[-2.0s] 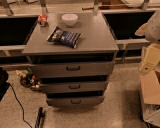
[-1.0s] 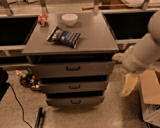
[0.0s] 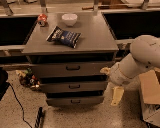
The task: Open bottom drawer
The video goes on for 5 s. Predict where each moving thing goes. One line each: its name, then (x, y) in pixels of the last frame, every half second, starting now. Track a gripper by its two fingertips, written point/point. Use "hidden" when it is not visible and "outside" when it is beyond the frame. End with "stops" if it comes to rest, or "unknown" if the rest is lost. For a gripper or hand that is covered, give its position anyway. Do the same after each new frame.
robot gripper with yellow fingers: (101, 72)/(114, 105) (95, 79)/(107, 111) (90, 87)/(101, 116) (86, 93)/(96, 119) (87, 94)/(96, 118) (87, 95)/(95, 118) (88, 95)/(96, 117) (89, 95)/(96, 116) (90, 96)/(96, 115) (87, 94)/(93, 113) (85, 93)/(90, 111)

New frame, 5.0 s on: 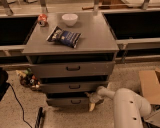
grey drawer with black handle: (75, 100) (75, 100) (75, 101) (75, 102) (75, 103) (75, 103) (76, 103) (76, 103) (76, 103) (76, 104) (76, 106)
robot gripper with yellow fingers: (85, 93)/(90, 111) (83, 95)/(86, 110) (81, 98)/(84, 108) (81, 100)/(83, 106) (81, 101)/(83, 107) (81, 102)/(83, 107) (81, 102)/(84, 111) (81, 99)/(87, 116) (82, 100)/(87, 119) (82, 103)/(84, 118) (82, 108)/(83, 117)

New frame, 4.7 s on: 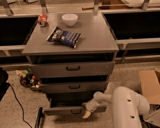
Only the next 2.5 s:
grey drawer with black handle: (76, 105) (76, 107) stops
robot gripper with yellow fingers: (82, 104)/(83, 118) (82, 110)/(83, 117) (82, 112)/(83, 118) (82, 111)/(83, 119) (82, 109)/(84, 121) (82, 106)/(85, 124)

